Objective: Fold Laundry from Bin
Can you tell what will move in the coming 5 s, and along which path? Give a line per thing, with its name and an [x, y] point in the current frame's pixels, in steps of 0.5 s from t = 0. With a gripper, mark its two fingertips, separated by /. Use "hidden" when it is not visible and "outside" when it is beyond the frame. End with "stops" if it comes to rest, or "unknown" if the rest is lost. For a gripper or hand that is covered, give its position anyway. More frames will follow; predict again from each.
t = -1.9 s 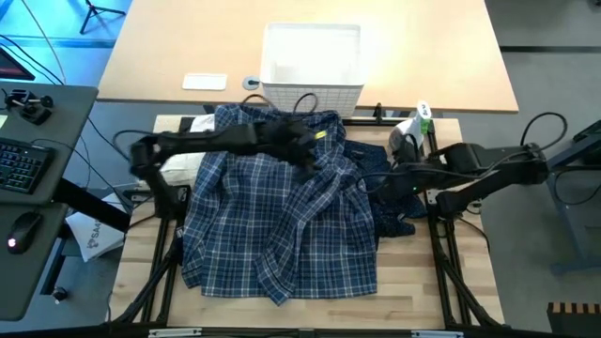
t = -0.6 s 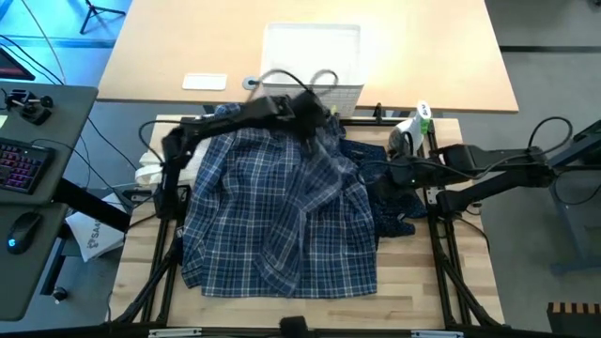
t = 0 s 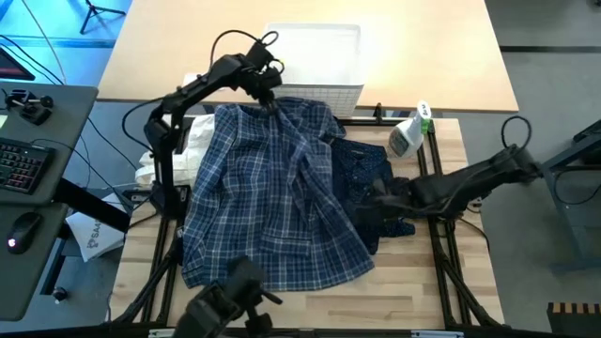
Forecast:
blue plaid shirt: [272, 202] [272, 202] [272, 203] [272, 204] [272, 205] [274, 205] [276, 206] [278, 207] [280, 208] [283, 210] [286, 212]
robot's left gripper: [272, 100]/[272, 100] [278, 104]/[278, 104] [283, 112]/[283, 112] [329, 127]/[329, 127] [320, 123]/[320, 123] [318, 126]/[318, 126] [335, 114]/[335, 114] [340, 132]/[339, 137] [342, 153]/[341, 165] [354, 134]/[354, 134] [318, 107]/[318, 107]
robot's right gripper: [355, 221]/[359, 221] [362, 264]/[373, 262] [363, 267]/[365, 267] [423, 289]/[423, 289] [379, 272]/[385, 271] [367, 263]/[373, 261] [393, 283]/[393, 283] [396, 278]/[396, 278] [387, 276]/[387, 276] [399, 287]/[399, 287] [393, 313]/[393, 313]

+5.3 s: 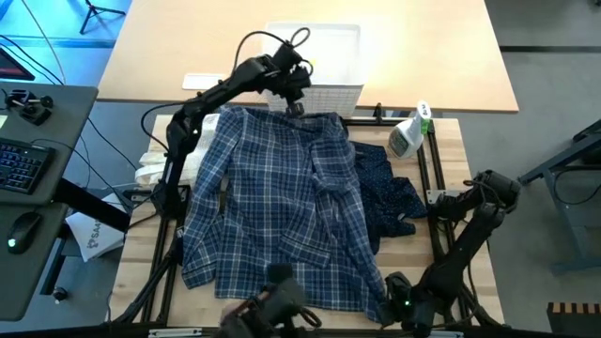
blue plaid shirt: [285, 212] [284, 212] [284, 212] [281, 210] [276, 209] [278, 207] [302, 202] [306, 208] [295, 209] stops
robot's left gripper: [302, 95]/[302, 95] [333, 123]/[334, 128] [341, 151]/[342, 158] [324, 121]/[324, 121] [285, 91]/[285, 91] [304, 100]/[304, 100] [354, 89]/[354, 89] [312, 99]/[312, 99] [289, 105]/[289, 105] [308, 121]/[309, 124] [309, 138]/[315, 143]
robot's right gripper: [389, 317]/[389, 317] [388, 308]/[388, 308] [384, 308]/[385, 308] [379, 302]/[379, 302] [362, 298]/[362, 298] [382, 297]/[382, 297] [458, 273]/[458, 273] [439, 284]/[439, 284] [383, 306]/[383, 306] [373, 314]/[377, 313] [385, 333]/[395, 329]

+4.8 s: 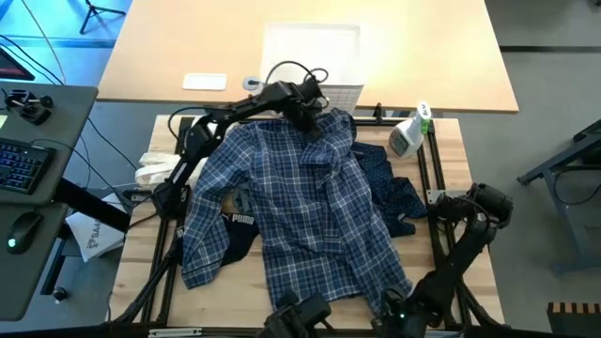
robot's left gripper: [308, 134]/[313, 139] [319, 146]/[322, 149] [324, 116]/[324, 116] [324, 84]/[324, 84] [315, 84]/[315, 84] [311, 96]/[311, 97] [283, 95]/[285, 99] [300, 122]/[302, 125] [316, 168]/[316, 172] [297, 178]/[297, 178] [305, 167]/[305, 168]
robot's right gripper: [386, 332]/[396, 328] [381, 330]/[391, 326] [386, 320]/[387, 320] [383, 315]/[383, 315] [375, 307]/[375, 307] [373, 277]/[373, 277] [363, 290]/[363, 290] [368, 271]/[368, 271] [351, 244]/[355, 243] [379, 280]/[380, 280] [365, 273]/[368, 272]

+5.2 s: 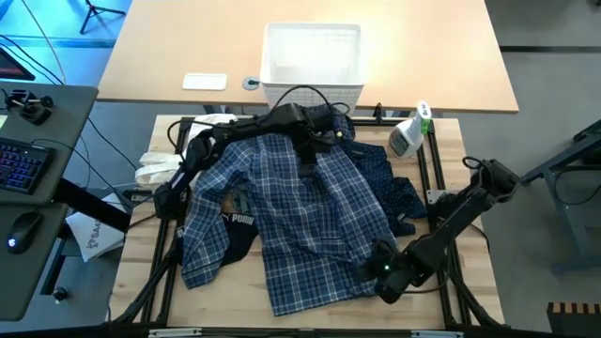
robot's left gripper: [311, 164]/[311, 168] [309, 171]/[309, 173] [296, 159]/[296, 159] [280, 123]/[283, 127] [288, 134]/[291, 138] [288, 133]/[291, 137] [289, 137]/[289, 137] [291, 127]/[291, 127] [272, 111]/[272, 111] [285, 127]/[286, 129] [293, 129]/[300, 132]

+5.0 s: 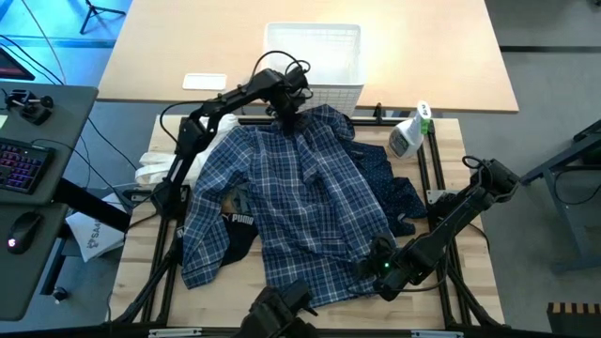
robot's left gripper: [293, 129]/[300, 132] [296, 139]/[298, 141] [295, 106]/[295, 106] [295, 117]/[295, 117] [297, 117]/[297, 117] [292, 104]/[292, 104] [291, 125]/[291, 125] [285, 130]/[285, 130] [283, 142]/[284, 143] [282, 125]/[288, 129] [279, 134]/[285, 140]
robot's right gripper: [361, 263]/[369, 261] [360, 263]/[368, 261] [358, 266]/[366, 263] [351, 275]/[359, 268] [358, 278]/[361, 276] [357, 292]/[357, 292] [350, 290]/[350, 290] [361, 308]/[361, 308] [361, 308]/[361, 308] [359, 305]/[359, 305] [358, 303]/[358, 303]

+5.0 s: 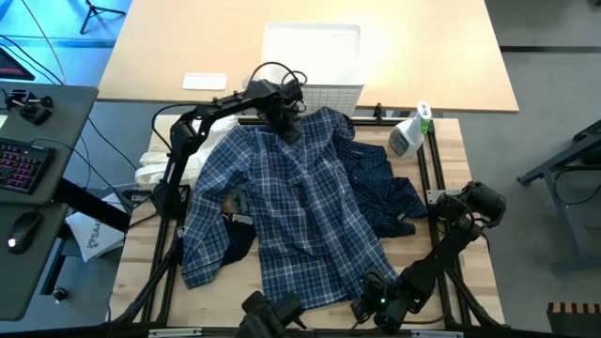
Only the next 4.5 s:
robot's left gripper: [279, 134]/[285, 140] [300, 130]/[300, 131] [302, 81]/[302, 81] [296, 120]/[296, 120] [290, 134]/[294, 139] [304, 132]/[304, 133] [287, 102]/[287, 102] [279, 146]/[284, 149] [303, 146]/[303, 146] [291, 103]/[291, 103]
robot's right gripper: [358, 303]/[358, 303] [360, 301]/[360, 301] [358, 298]/[358, 298] [351, 301]/[351, 301] [348, 309]/[348, 309] [348, 310]/[348, 310] [344, 306]/[344, 306] stops

